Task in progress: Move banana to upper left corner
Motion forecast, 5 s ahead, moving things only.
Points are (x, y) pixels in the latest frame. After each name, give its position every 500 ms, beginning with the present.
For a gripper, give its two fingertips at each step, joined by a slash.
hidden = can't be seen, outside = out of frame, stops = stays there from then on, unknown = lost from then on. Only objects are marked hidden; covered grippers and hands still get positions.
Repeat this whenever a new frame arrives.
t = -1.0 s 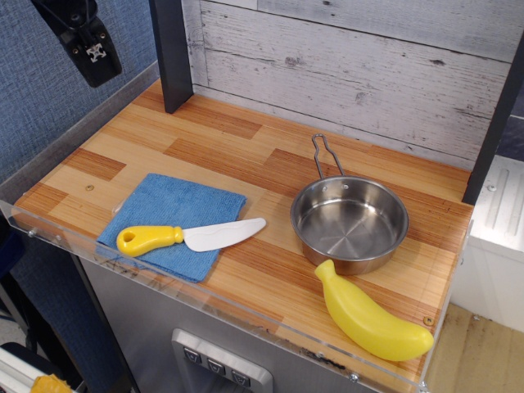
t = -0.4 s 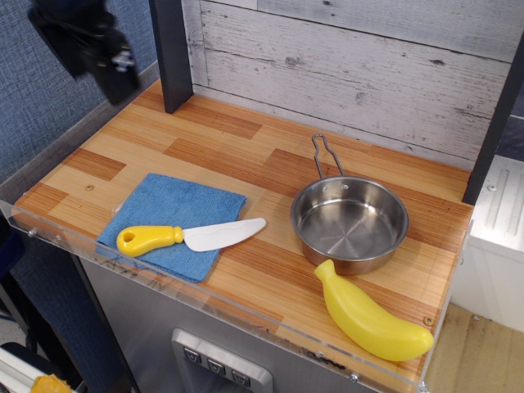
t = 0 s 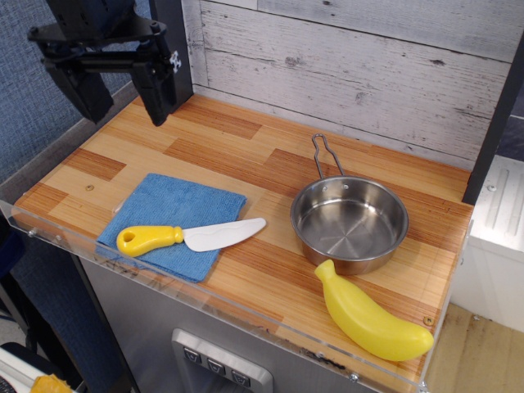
yellow toy banana: (368, 319) (368, 319) (368, 319) (368, 320) (368, 323) (367, 324) (368, 326) (364, 319) (361, 309) (293, 204) (190, 102)
black robot gripper: (98, 120)/(159, 124) (147, 204)/(222, 193) (233, 276)/(318, 271) (289, 315)/(370, 318) (312, 308)/(389, 310) (315, 306)/(379, 308) (323, 306)/(370, 308) (322, 290)/(365, 293) (324, 261)/(363, 268) (268, 156)/(308, 168) (174, 72)/(215, 78)

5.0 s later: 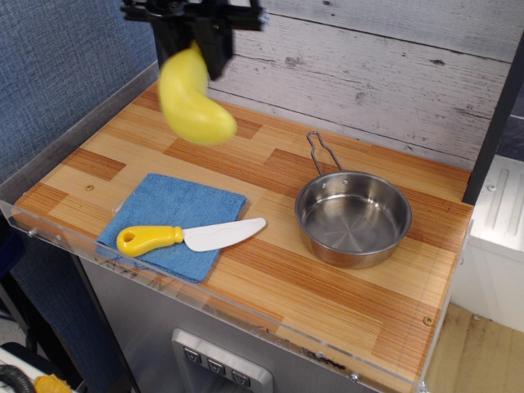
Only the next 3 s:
yellow toy banana: (190, 102) (143, 78) (124, 72) (132, 109) (154, 140) (166, 153) (175, 151)
black robot gripper: (174, 72)/(215, 78) (129, 54)/(161, 62) (106, 54)/(133, 62) (118, 88)/(144, 97) (142, 118)/(165, 128) (152, 132)/(176, 140) (146, 128)/(181, 136)

